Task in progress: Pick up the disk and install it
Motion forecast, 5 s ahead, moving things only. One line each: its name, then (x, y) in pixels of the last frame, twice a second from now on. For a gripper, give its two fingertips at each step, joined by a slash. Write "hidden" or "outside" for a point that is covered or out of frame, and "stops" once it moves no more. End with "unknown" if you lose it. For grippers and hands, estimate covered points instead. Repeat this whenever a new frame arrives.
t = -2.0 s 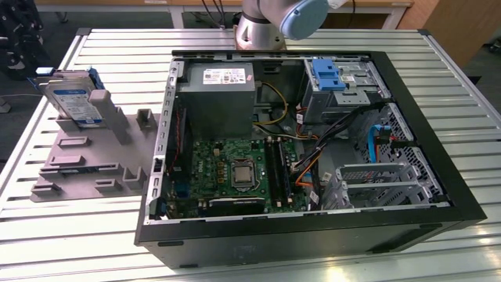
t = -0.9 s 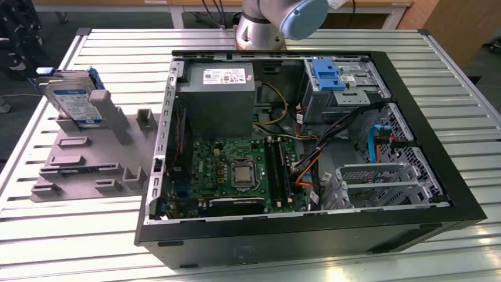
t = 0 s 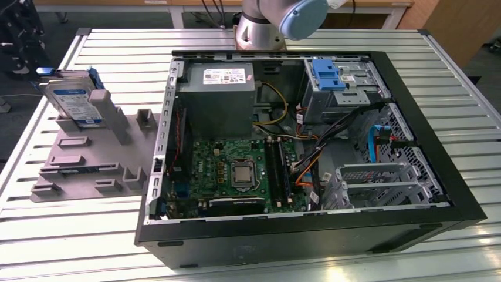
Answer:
black robot gripper: (34, 81)/(44, 57) (38, 84)/(48, 61) (42, 88)/(52, 64) (45, 90)/(54, 66) (47, 92)/(56, 68) (49, 93)/(57, 70) (49, 94)/(58, 71) stops

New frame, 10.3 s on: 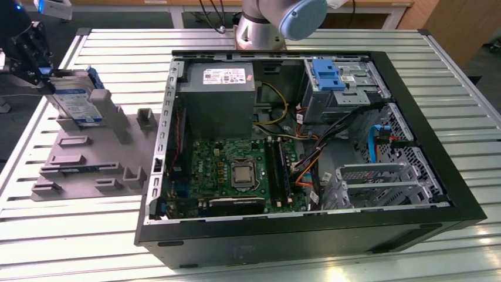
hard disk in blue caddy: (79, 97) (78, 96) (77, 94) (76, 92) (75, 91) stops
black robot gripper: (51, 92)/(56, 77) (49, 90)/(55, 75) (48, 89)/(53, 74) (47, 87)/(52, 72) (46, 85)/(51, 70) (44, 84)/(50, 69) stops

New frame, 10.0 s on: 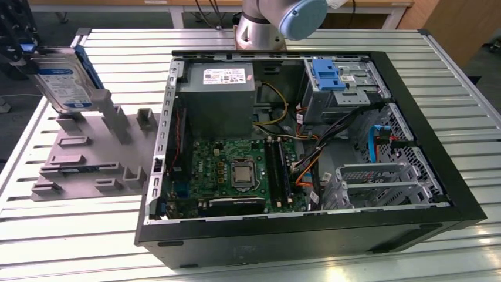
hard disk in blue caddy: (67, 79) (65, 76) (63, 73) (61, 70) (58, 65) (55, 61) (52, 56) (47, 49) (42, 41) (37, 33) (32, 25)
black robot gripper: (34, 72)/(40, 57) (32, 68)/(37, 54) (29, 65)/(35, 50) (26, 61)/(32, 46) (22, 56)/(28, 41) (18, 51)/(24, 36) (14, 45)/(20, 30) outside outside outside outside

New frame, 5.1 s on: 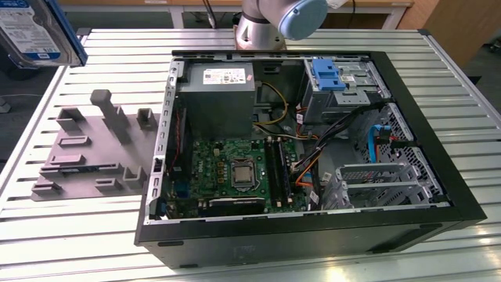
hard disk in blue caddy: (31, 23) (27, 17) (22, 11) (18, 5) (19, 4) (20, 4) (21, 4) (25, 4) (29, 4) (34, 3) (39, 3)

